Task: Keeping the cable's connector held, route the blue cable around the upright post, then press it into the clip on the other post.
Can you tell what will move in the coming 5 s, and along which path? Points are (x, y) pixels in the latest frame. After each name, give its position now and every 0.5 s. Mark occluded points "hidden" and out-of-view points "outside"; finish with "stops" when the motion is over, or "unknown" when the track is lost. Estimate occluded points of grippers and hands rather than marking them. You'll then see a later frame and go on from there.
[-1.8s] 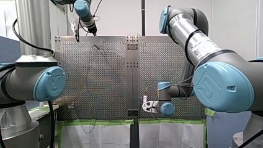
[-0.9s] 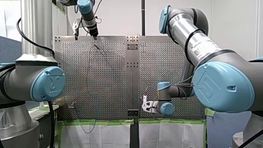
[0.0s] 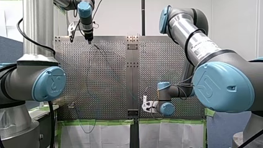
robot's left gripper: (91, 39) (93, 39) (101, 40) (110, 47) (111, 54) (109, 56) (107, 61) (107, 62) (109, 70) (113, 78) (116, 83)

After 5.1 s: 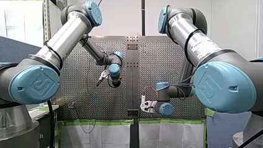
thin blue cable: (98, 88) (98, 88) (98, 88) (98, 88) (98, 88) (98, 89) (98, 89) (100, 94) (105, 106) (111, 117) (114, 124)
robot's left gripper: (118, 84) (124, 88) (128, 98) (134, 105) (135, 104) (135, 103) (136, 102) (136, 102) (135, 105) (135, 103) (136, 105)
robot's right gripper: (150, 105) (150, 105) (150, 105) (150, 105) (150, 105) (150, 105) (152, 108) (154, 111) (155, 108) (157, 105) (160, 104)

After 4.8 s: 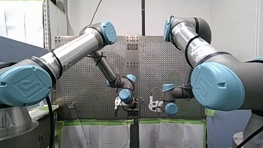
robot's left gripper: (135, 106) (135, 103) (133, 103) (134, 103) (133, 101) (135, 101) (135, 102) (136, 101) (140, 106) (142, 104) (142, 103)
robot's right gripper: (159, 105) (162, 102) (166, 100) (170, 100) (173, 99) stops

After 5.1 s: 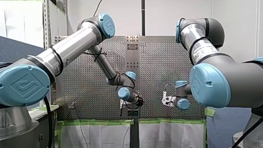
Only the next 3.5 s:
robot's left gripper: (142, 103) (143, 102) (141, 96) (135, 92) (130, 89) (124, 86) (119, 85) (119, 84)

